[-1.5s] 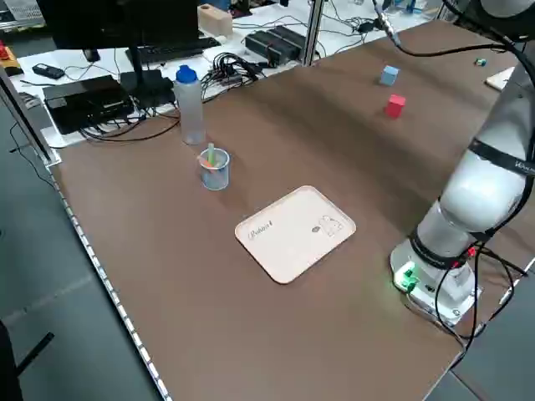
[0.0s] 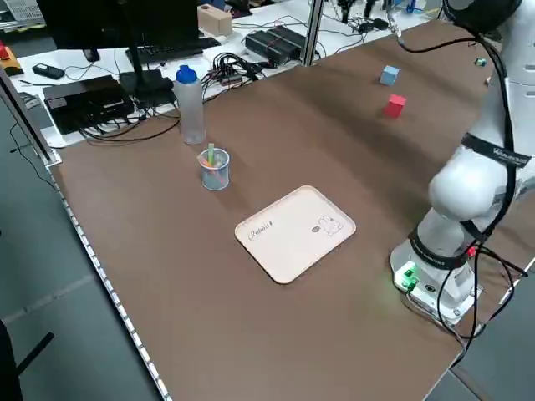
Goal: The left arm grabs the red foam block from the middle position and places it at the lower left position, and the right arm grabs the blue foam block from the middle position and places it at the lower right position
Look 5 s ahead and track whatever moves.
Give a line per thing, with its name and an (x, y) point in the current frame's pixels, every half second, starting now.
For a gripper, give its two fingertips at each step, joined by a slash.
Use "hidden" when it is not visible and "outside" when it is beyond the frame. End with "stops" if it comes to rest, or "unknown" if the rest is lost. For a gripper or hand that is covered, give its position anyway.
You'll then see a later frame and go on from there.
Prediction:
red foam block: (395, 105) (395, 105) (395, 105) (395, 105) (395, 105) (395, 105) (395, 106) (394, 107) (381, 98) (366, 86) (350, 74)
left gripper: (344, 23)/(346, 11) (360, 43)/(362, 30) (376, 64)/(378, 50) (386, 79)/(388, 64) (392, 91)/(393, 76) (399, 103)/(398, 87) (398, 104)/(397, 92) (397, 106)/(396, 97) (384, 99)/(383, 90) (368, 89)/(367, 80) (352, 80)/(351, 70)
right gripper: (367, 18)/(375, 7) (376, 35)/(385, 24) (385, 52)/(395, 40) (390, 60)/(400, 48) (391, 62)/(402, 50) (393, 63)/(404, 53) (390, 68)/(401, 58) (388, 73)/(398, 64) (387, 74)/(396, 66) (387, 75)/(395, 68) (386, 75)/(393, 70)

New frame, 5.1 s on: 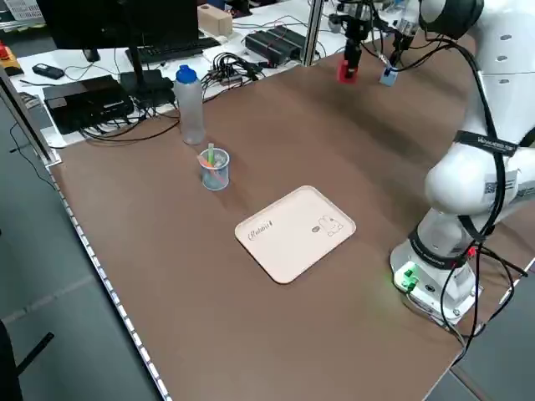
red foam block: (347, 72) (316, 86) (294, 111) (286, 150) (301, 184) (315, 204) (317, 206) stops
blue foam block: (389, 76) (392, 74) (405, 60) (432, 30) hidden hidden hidden hidden hidden hidden (527, 63)
left gripper: (349, 78)/(348, 68) (318, 93)/(315, 82) (297, 117)/(292, 105) (293, 155)/(282, 144) (310, 188)/(296, 177) (326, 207)/(309, 195) (333, 205)/(311, 192) (333, 196)/(308, 183) (310, 158)/(287, 144) (292, 118)/(272, 105) (294, 76)/(284, 60)
right gripper: (386, 75)/(393, 70) (389, 73)/(396, 68) (401, 60)/(409, 55) (429, 29)/(437, 24) outside outside outside outside outside outside (523, 64)/(532, 58)

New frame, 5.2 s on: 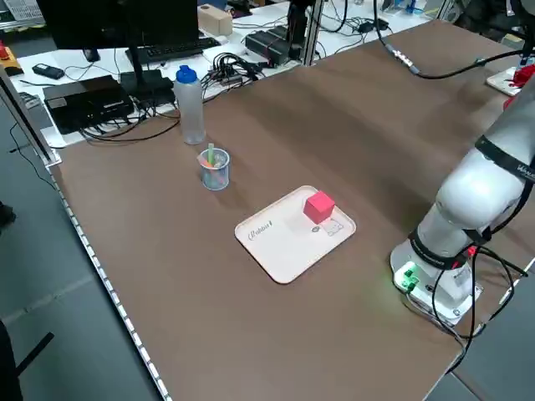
left gripper: (294, 58)/(289, 43) (304, 23)/(301, 12) outside outside outside outside outside outside outside outside outside
right gripper: (523, 64)/(532, 58) (522, 67)/(530, 62) (522, 68)/(531, 62) (522, 67)/(533, 58) (523, 61)/(533, 52) (524, 53)/(533, 45) outside outside outside outside outside

